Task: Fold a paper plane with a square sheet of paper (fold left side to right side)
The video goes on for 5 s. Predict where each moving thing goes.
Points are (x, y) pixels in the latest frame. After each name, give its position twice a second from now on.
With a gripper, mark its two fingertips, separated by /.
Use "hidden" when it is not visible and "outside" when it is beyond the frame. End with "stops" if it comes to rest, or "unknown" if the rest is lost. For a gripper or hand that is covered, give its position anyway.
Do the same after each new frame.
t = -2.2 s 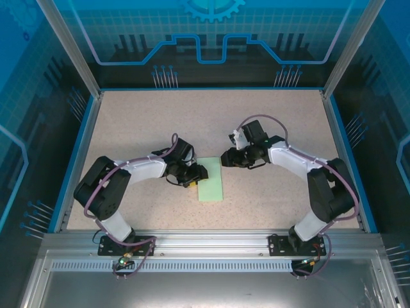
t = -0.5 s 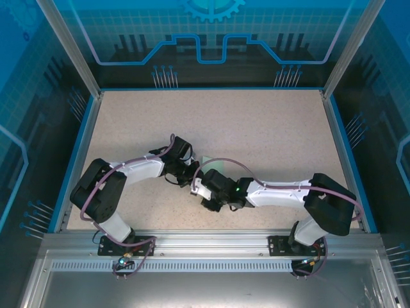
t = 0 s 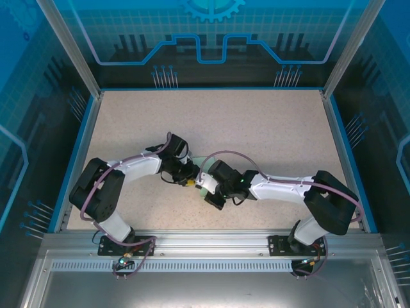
robot's left gripper: (196, 182)/(201, 180) (199, 170)/(200, 170) (207, 172)/(208, 172) stops
robot's right gripper: (207, 198)/(207, 198) (208, 196)/(208, 196) (207, 195)/(207, 195) (213, 187)/(213, 187) (216, 183)/(216, 183) (219, 182)/(219, 182) (220, 182)/(220, 182) stops

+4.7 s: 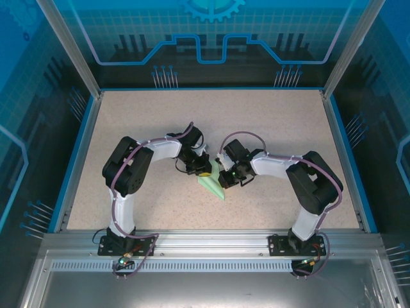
robot's left gripper: (209, 175)/(210, 175) (207, 167)/(211, 166) (208, 173)/(209, 173) (213, 180)/(214, 180) (209, 185)/(210, 185) stops
robot's right gripper: (222, 184)/(222, 184) (222, 184)/(222, 184) (222, 184)/(222, 184) (222, 184)/(222, 184) (222, 184)/(222, 184) (220, 183)/(222, 183) (216, 183)/(220, 182) (215, 195)/(218, 195) (218, 198)/(221, 198) (220, 199)/(222, 199) (225, 203)/(227, 202)

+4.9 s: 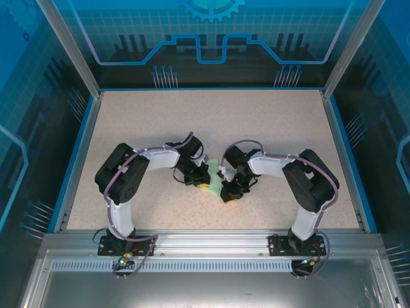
robot's left gripper: (208, 186)/(208, 186) (208, 186)/(208, 186) (208, 186)/(209, 185) (215, 188)/(215, 188) (216, 190)/(216, 190) (213, 190)/(213, 190) (215, 192)/(215, 192) (214, 192)/(214, 192) (201, 183)/(201, 183) (193, 172)/(193, 172) (208, 186)/(209, 186)
robot's right gripper: (224, 202)/(225, 202) (218, 195)/(220, 195) (220, 198)/(221, 198) stops

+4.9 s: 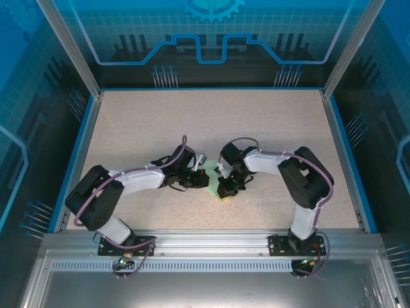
robot's left gripper: (208, 183)/(209, 183) (210, 187)/(210, 187) (210, 187)/(210, 187) (209, 187)/(209, 187) (207, 186)/(210, 186) (193, 170)/(201, 168) (196, 180)/(203, 177) (202, 179)/(205, 178) (204, 176)/(207, 174) (204, 176)/(207, 174) (200, 177)/(205, 174)
robot's right gripper: (221, 199)/(221, 199) (221, 197)/(221, 197) (216, 194)/(216, 194) (222, 199)/(222, 199) (231, 205)/(232, 205) (219, 181)/(225, 179) (219, 181)/(226, 178) (213, 192)/(221, 187) (212, 193)/(220, 187) (212, 192)/(218, 187) (215, 190)/(215, 189)

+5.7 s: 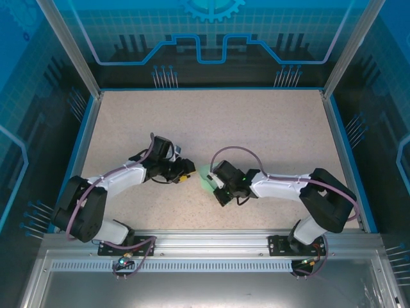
robot's left gripper: (189, 176)/(195, 171) (197, 184)/(202, 181) (205, 183)/(210, 179) (208, 181)/(214, 178) stops
robot's right gripper: (218, 194)/(219, 194) (218, 192)/(218, 192) (220, 192)/(220, 192) (220, 192)/(220, 192) (219, 188)/(223, 188) (215, 184)/(217, 184) (220, 183)/(220, 183) (224, 183)/(224, 183) stops

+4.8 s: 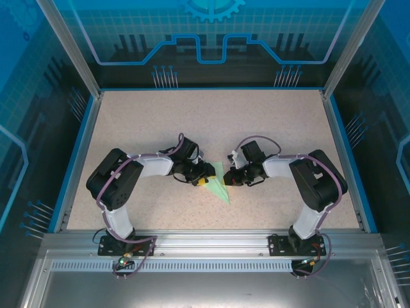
robot's left gripper: (208, 182)/(215, 177) (217, 174)/(219, 172) (218, 176)/(220, 175) stops
robot's right gripper: (224, 183)/(224, 183) (224, 183)/(224, 183) (224, 183)/(224, 183) (224, 183)/(225, 183) (223, 182)/(226, 182) (221, 191)/(224, 191) (222, 194)/(225, 194) (224, 196)/(227, 196) (225, 192)/(227, 192) (223, 197)/(224, 197) (224, 198)/(225, 198)

